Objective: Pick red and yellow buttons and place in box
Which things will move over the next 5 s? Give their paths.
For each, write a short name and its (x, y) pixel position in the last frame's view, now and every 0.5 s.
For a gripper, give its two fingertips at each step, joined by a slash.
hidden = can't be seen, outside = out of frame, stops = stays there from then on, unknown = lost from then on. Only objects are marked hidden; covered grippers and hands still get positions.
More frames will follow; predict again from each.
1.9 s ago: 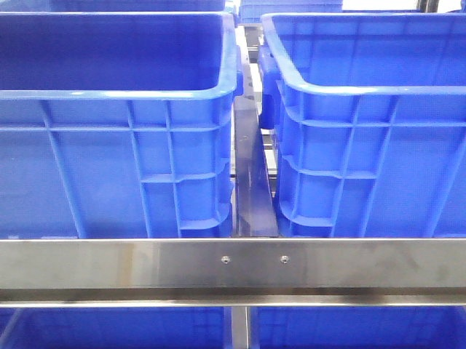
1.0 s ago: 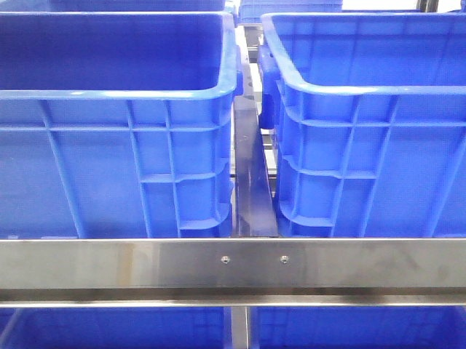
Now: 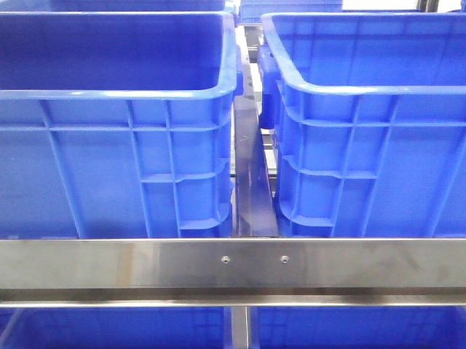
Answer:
left gripper: outside outside (15, 56)/(77, 53) (34, 111)/(96, 108) (53, 151)/(106, 148) (69, 159)/(95, 155) (68, 88)/(91, 81) outside outside outside outside

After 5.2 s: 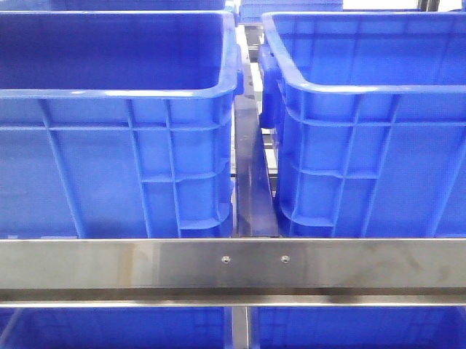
red push button: hidden hidden hidden hidden hidden hidden hidden (396, 3) (425, 29) hidden hidden
right gripper: outside outside outside outside outside outside outside outside outside (378, 67)/(395, 77) (366, 96)/(383, 105)

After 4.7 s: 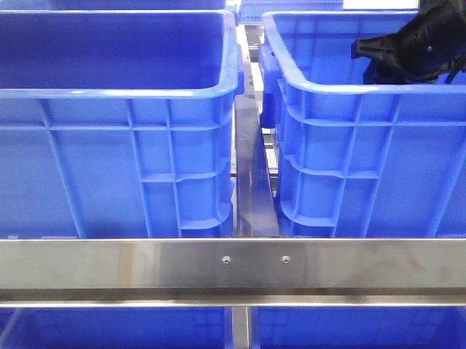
left gripper: outside outside outside outside outside outside outside outside outside (0, 110)/(36, 103) (1, 146)/(37, 140)
right gripper: (366, 91)/(383, 100) (366, 100)/(383, 109) (352, 96)/(387, 105) (363, 37)/(403, 43) outside outside outside outside outside outside outside

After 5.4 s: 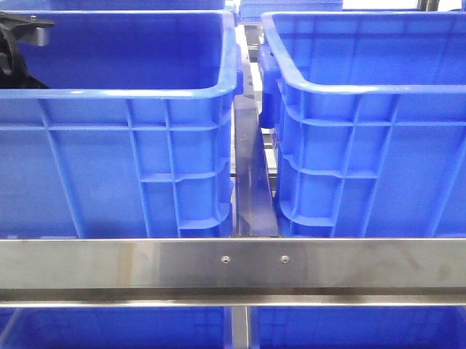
yellow push button: hidden (31, 80) (76, 4) hidden hidden hidden hidden hidden hidden hidden hidden
left gripper: (4, 164)/(25, 160) (9, 100)/(31, 96) (64, 15)/(89, 9) outside outside outside outside outside outside outside outside

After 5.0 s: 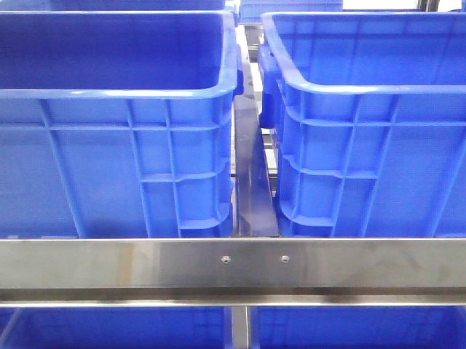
yellow push button: hidden hidden (352, 0) (430, 34) hidden hidden hidden hidden (417, 96) stops
right gripper: outside outside outside (450, 33)/(465, 42) (428, 60)/(444, 70) (406, 86)/(423, 96) (399, 96)/(419, 104) (401, 80)/(431, 86) (409, 39)/(455, 41) outside outside

